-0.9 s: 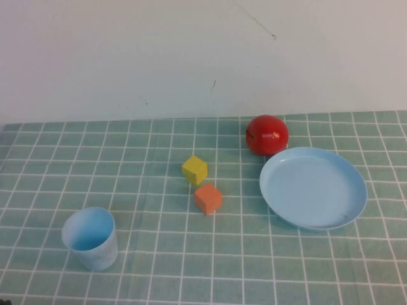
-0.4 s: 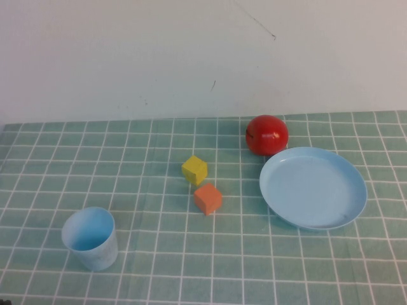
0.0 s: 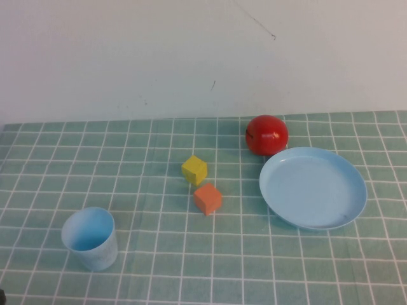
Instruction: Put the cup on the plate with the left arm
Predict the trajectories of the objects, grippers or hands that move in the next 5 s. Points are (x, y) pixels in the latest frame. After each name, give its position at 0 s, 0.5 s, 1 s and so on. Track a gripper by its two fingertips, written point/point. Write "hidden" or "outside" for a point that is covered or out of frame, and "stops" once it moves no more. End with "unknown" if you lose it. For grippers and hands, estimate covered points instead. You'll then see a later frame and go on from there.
light blue cup: (90, 238) (90, 238) (90, 238) (90, 238) (90, 238) (90, 238) (98, 236) (157, 163) (239, 157) (293, 167) (301, 170)
robot's left gripper: outside outside outside outside (46, 176)/(79, 179) (58, 209)/(90, 213) (76, 223)/(89, 224) (133, 166)/(135, 166) (258, 138)/(259, 139) (284, 149)/(286, 149) (286, 152)/(308, 164)

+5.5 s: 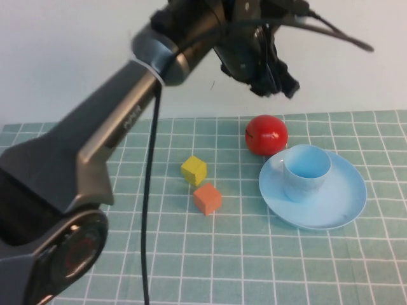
robot's left gripper: (256, 80)/(270, 90) outside outside (44, 98)/(45, 98) (95, 195)/(95, 195) (83, 214)/(84, 214) outside outside outside outside outside

